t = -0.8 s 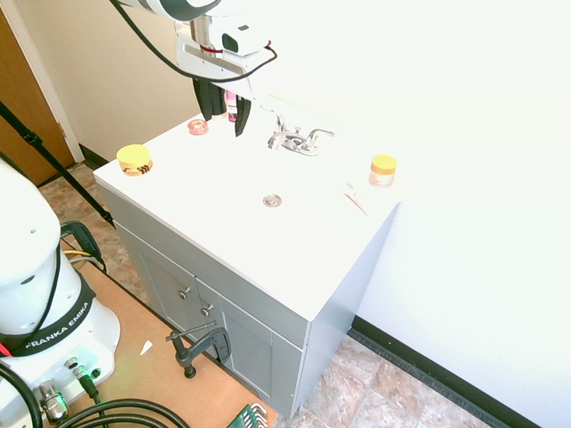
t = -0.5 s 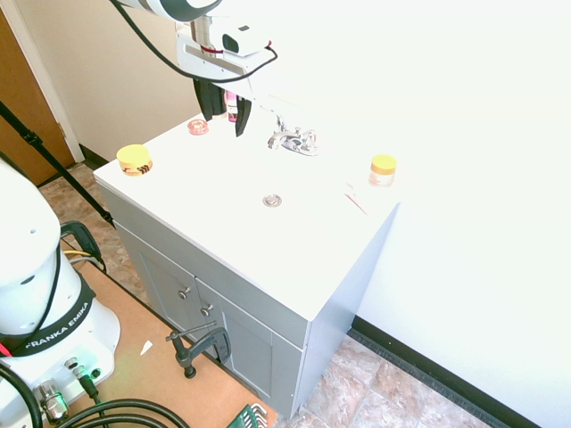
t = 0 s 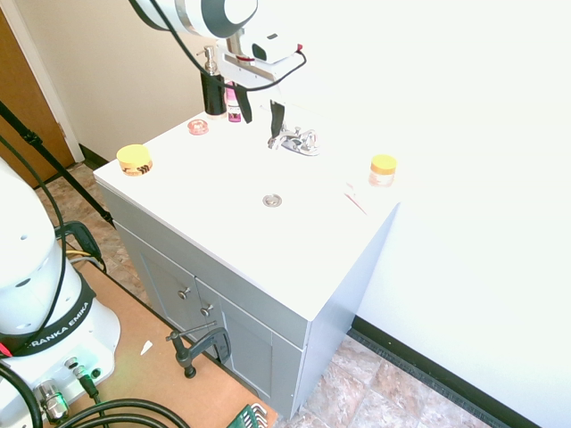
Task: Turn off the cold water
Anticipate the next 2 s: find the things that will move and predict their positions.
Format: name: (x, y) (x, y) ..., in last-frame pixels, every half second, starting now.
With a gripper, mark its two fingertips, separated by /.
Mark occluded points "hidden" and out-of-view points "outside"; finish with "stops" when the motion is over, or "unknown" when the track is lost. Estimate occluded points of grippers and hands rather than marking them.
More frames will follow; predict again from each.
gripper: (278, 126)/(255, 111) (310, 133)/(289, 119) (324, 141)/(303, 127) (341, 145)/(320, 132) (351, 145)/(330, 132)

